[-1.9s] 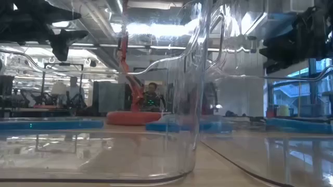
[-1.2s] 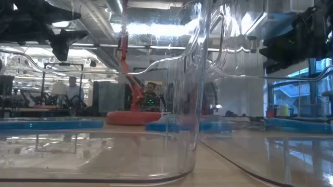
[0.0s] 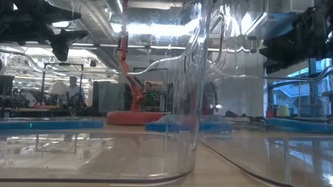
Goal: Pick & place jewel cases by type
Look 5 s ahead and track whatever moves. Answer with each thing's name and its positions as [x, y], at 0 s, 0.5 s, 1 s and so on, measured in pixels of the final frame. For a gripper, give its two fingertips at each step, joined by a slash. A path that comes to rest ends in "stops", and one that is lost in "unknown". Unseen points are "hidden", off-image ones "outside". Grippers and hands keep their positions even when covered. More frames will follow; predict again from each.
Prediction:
robot's left gripper: [88, 33]/[82, 18] [88, 33]/[82, 18] [88, 33]/[82, 18] [88, 33]/[82, 18] [88, 33]/[82, 18] [88, 33]/[82, 18] [88, 33]/[82, 18] [89, 31]/[82, 18] [90, 28]/[85, 17] [92, 40]/[92, 31] [92, 46]/[93, 36]
robot's right gripper: [259, 42]/[255, 50] [259, 42]/[255, 50] [259, 42]/[255, 50] [259, 42]/[255, 50] [259, 42]/[255, 50] [259, 42]/[255, 50] [259, 42]/[255, 50] [259, 42]/[255, 50] [257, 45]/[254, 52] [249, 61]/[250, 64] [251, 90]/[248, 84]

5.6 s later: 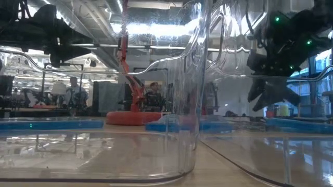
clear jewel case with black insert: [243, 122] [243, 122] [243, 122] [243, 122] [243, 122] [243, 122] [243, 122] [243, 122] [244, 120] [240, 112] [233, 101]
translucent blue jewel case: [301, 125] [301, 125] [301, 125] [301, 125] [303, 125] [306, 126] [308, 127] [309, 127] [308, 127] stops
robot's left gripper: [92, 51]/[93, 42] [92, 51]/[93, 42] [92, 51]/[93, 42] [99, 43]/[98, 34] [113, 48]/[115, 40] [117, 49]/[119, 42] [117, 46]/[120, 39] stops
robot's right gripper: [248, 108]/[242, 100] [250, 113]/[244, 105] [252, 115]/[245, 107] [253, 116]/[246, 108] [258, 118]/[251, 110] [257, 118]/[249, 110] [253, 125]/[245, 115] [252, 126]/[248, 120] [250, 120]/[247, 116] [240, 107]/[238, 103] [231, 95]/[231, 93]

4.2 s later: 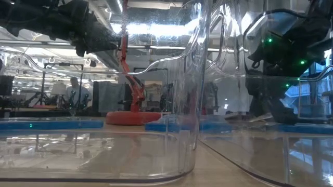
clear jewel case with black insert: [245, 119] [237, 108] [230, 97] [229, 54] [211, 32] [239, 26] [281, 22] [300, 44] [301, 77] [300, 110] [298, 138]
clear plastic bin: [271, 94] [271, 94] [271, 94] [271, 94] [271, 94] [271, 94] [271, 94] [271, 94] [270, 92] [268, 89] [267, 87]
robot's left gripper: [117, 46]/[120, 39] [117, 46]/[120, 39] [117, 46]/[120, 39] [117, 46]/[120, 39] [117, 46]/[120, 39] [117, 49]/[119, 41] [117, 49]/[119, 43] [114, 58]/[117, 51] [113, 58]/[117, 52] [112, 63]/[115, 55] [112, 63]/[115, 55]
robot's right gripper: [247, 116]/[245, 112] [237, 102]/[236, 100] [228, 89]/[227, 88] [215, 62]/[214, 60] [217, 6]/[216, 4] outside outside outside [331, 17]/[323, 20] outside outside

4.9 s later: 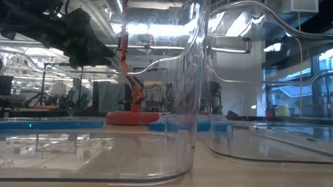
translucent blue jewel case: [306, 127] [306, 127] [306, 127] [306, 127] [306, 127] [306, 127] [306, 127] [306, 127] [306, 127] [304, 127] [276, 126]
robot's left gripper: [112, 63]/[115, 56] [113, 63]/[115, 54] [110, 69]/[112, 60] stops
robot's right gripper: outside [306, 11]/[302, 12] [288, 42]/[287, 42] [296, 56]/[297, 57] [294, 57]/[300, 61] [311, 84]/[320, 84] [314, 96]/[319, 97] [304, 98]/[306, 99] [298, 105]/[297, 107] [303, 124]/[301, 122] [272, 124]/[274, 122]

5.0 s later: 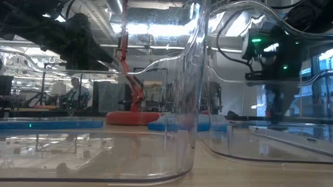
translucent blue jewel case: [276, 126] [271, 126] [266, 125] [261, 125] [261, 125] [261, 125] [261, 125] [261, 125] [263, 125] [265, 124] [267, 122]
robot's left gripper: [109, 69]/[113, 61] [109, 69]/[113, 61] [112, 64]/[114, 57] [126, 45]/[127, 36] [170, 47]/[175, 39] [209, 58]/[213, 55] [234, 95]/[238, 100] [235, 105]/[238, 111] [232, 117]/[234, 124] [230, 121]/[232, 128] [224, 121]/[227, 129]
robot's right gripper: [272, 124]/[274, 122] [245, 119]/[248, 119] [234, 118]/[236, 118] [225, 99]/[226, 99] [237, 73]/[243, 77] [248, 76]/[255, 80] [249, 81]/[257, 84] [239, 88]/[247, 93] [240, 103]/[248, 108] [247, 118]/[254, 123] [253, 113]/[259, 121]

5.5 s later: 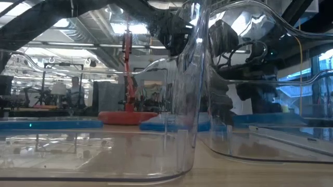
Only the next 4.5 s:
translucent blue jewel case: [268, 121] [269, 113] [271, 110] [262, 108] [245, 98] [203, 59] [161, 21] [124, 16] [89, 33] [76, 58]
robot's left gripper: [223, 119]/[226, 128] [234, 109]/[235, 120] [240, 101]/[239, 109] [236, 103]/[236, 104] [223, 85]/[223, 86] [194, 22]/[195, 23] outside outside [41, 9]/[40, 8] [64, 40]/[62, 40]
robot's right gripper: [253, 111]/[259, 120] [251, 109]/[257, 119] [252, 108]/[257, 118] [249, 108]/[254, 117] [239, 86]/[245, 91] [245, 81]/[251, 84] stops

